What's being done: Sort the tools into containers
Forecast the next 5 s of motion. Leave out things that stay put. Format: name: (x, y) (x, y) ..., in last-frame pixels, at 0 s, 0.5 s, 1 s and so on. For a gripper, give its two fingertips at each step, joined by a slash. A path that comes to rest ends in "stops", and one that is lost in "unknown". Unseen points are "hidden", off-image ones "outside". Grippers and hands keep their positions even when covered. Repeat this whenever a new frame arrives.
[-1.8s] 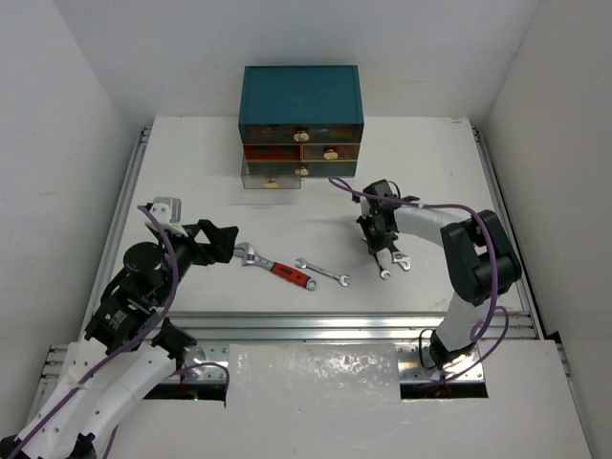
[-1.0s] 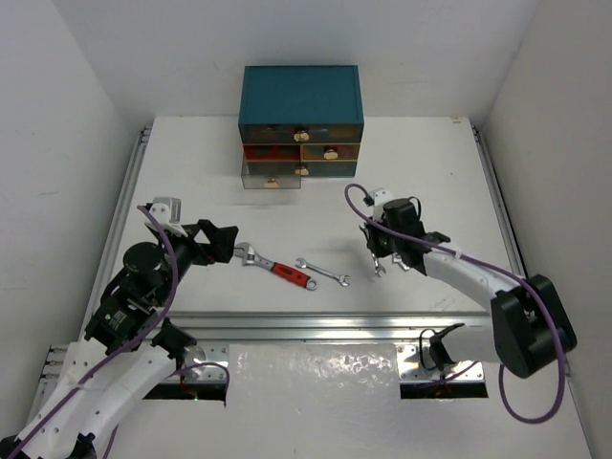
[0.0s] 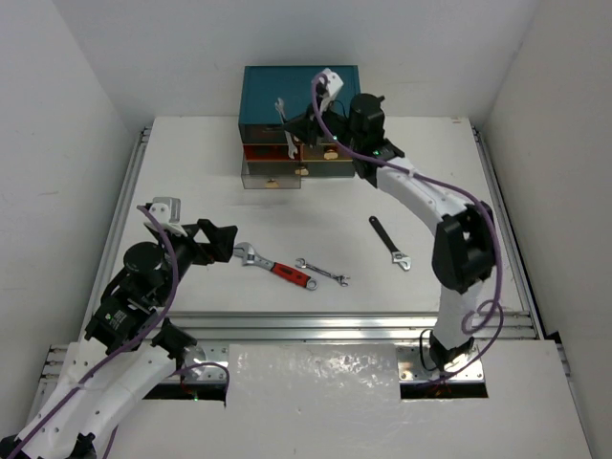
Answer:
silver open-ended spanner: (286, 128) (275, 170) (273, 179) stops
silver open-ended spanner: (322, 272) (322, 272) (322, 272) (322, 272) (330, 274) (333, 271) (321, 255) (318, 229) (270, 154) (274, 165) (276, 170)
robot's left gripper: (201, 225)/(235, 227) (201, 225)/(235, 227) (204, 228)/(239, 227) (202, 228)/(236, 226) (204, 228)/(238, 227) (243, 231)/(269, 229) (301, 238)/(315, 239) (324, 230)/(324, 230) (267, 137)/(267, 137) (263, 142)/(280, 134) (260, 167)/(261, 167)
robot's right gripper: (285, 124)/(285, 123) (267, 143)/(279, 130) (303, 221)/(318, 205) (317, 272)/(326, 258) (325, 270)/(325, 269) (333, 271)/(334, 271) (321, 259)/(321, 259) (311, 263)/(327, 244) (335, 254)/(361, 237) (340, 265)/(366, 247) (339, 270)/(364, 252)

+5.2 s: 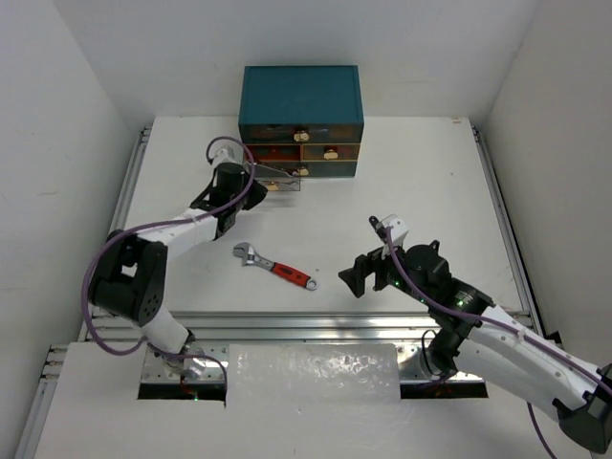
small clear drawer: (271, 176) (272, 163) (271, 149) (271, 148) (271, 148) (271, 148) (271, 148) (273, 147) (274, 145) (273, 143) (271, 140)
robot's left gripper: (266, 188)/(266, 188) (278, 175)/(278, 175) (281, 156)/(281, 156) (267, 175)/(282, 167) (204, 197)/(230, 191) (193, 225)/(224, 232) (194, 227)/(225, 233) stops
robot's right gripper: (339, 273)/(365, 255) (340, 276)/(365, 259) (340, 278)/(365, 262) (329, 260)/(355, 255) (298, 190)/(317, 199) (294, 174)/(305, 183) (293, 170)/(293, 170) (292, 156)/(292, 156) (295, 156)/(295, 157) (294, 150)/(294, 150) (293, 157)/(299, 161)

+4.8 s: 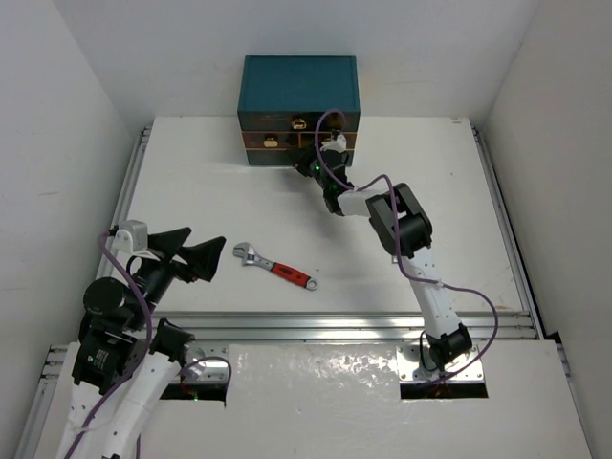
wide clear drawer: (299, 158) (299, 158) (299, 158) (299, 158) (303, 166) (307, 184) stops
robot's left gripper: (193, 229)/(224, 237) (194, 229)/(224, 238) (194, 229)/(224, 238) (194, 229)/(224, 238) (194, 229)/(224, 238) (192, 230)/(222, 238) (193, 227)/(224, 231) (151, 236)/(181, 224) stops
robot's right gripper: (287, 150)/(290, 152) (295, 157)/(305, 164) (291, 158)/(301, 164) (295, 156)/(303, 162) (299, 167)/(304, 171) (306, 199)/(310, 203) (297, 204)/(315, 213) (244, 256)/(262, 233) (256, 268)/(259, 259) (262, 269)/(264, 264) (279, 276)/(280, 271)

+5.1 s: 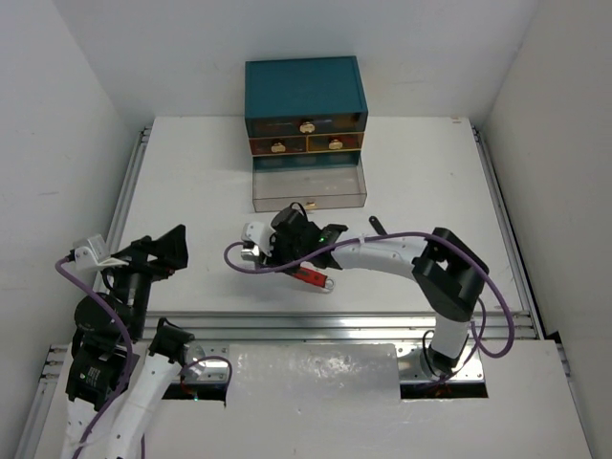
red-handled adjustable wrench: (288, 268) (287, 218) (313, 182) (315, 200) (315, 200) (315, 200) (315, 200) (315, 200) (315, 200) (315, 201) (313, 194)
black-handled adjustable wrench: (390, 244) (390, 244) (390, 244) (390, 244) (390, 244) (390, 244) (378, 234) (344, 197) (310, 162) (301, 183) (299, 177)
robot's right gripper: (274, 268)/(275, 262) (261, 199)/(263, 194) (299, 178)/(299, 174) (299, 173)/(308, 153) (372, 235)/(394, 225) (382, 250)/(396, 245) (384, 247)/(387, 246) (340, 199)/(342, 196) (306, 165)/(314, 148) (334, 208)/(334, 208) (317, 214)/(317, 214)

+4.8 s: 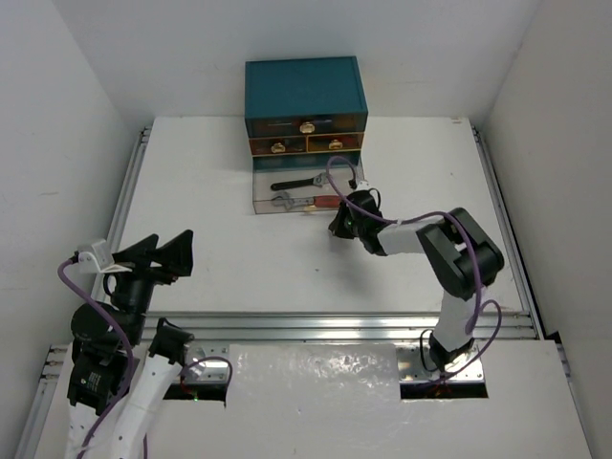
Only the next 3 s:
red-handled adjustable wrench: (315, 201) (310, 185) (309, 165) hidden hidden hidden hidden
black-handled adjustable wrench: (301, 183) (297, 171) hidden hidden hidden hidden hidden
wide clear drawer: (309, 190) (303, 177) (302, 163) (299, 158) stops
robot's left gripper: (159, 234)/(190, 230) (160, 234)/(191, 231) (160, 234)/(191, 231) (160, 233)/(191, 231) (160, 233)/(191, 231) (173, 223)/(206, 215) (150, 229)/(185, 215)
robot's right gripper: (329, 226)/(329, 226) (306, 198)/(306, 198) (303, 173)/(303, 173) (300, 164)/(300, 164) (301, 164)/(301, 164) (334, 193)/(359, 198) (402, 246)/(438, 244)

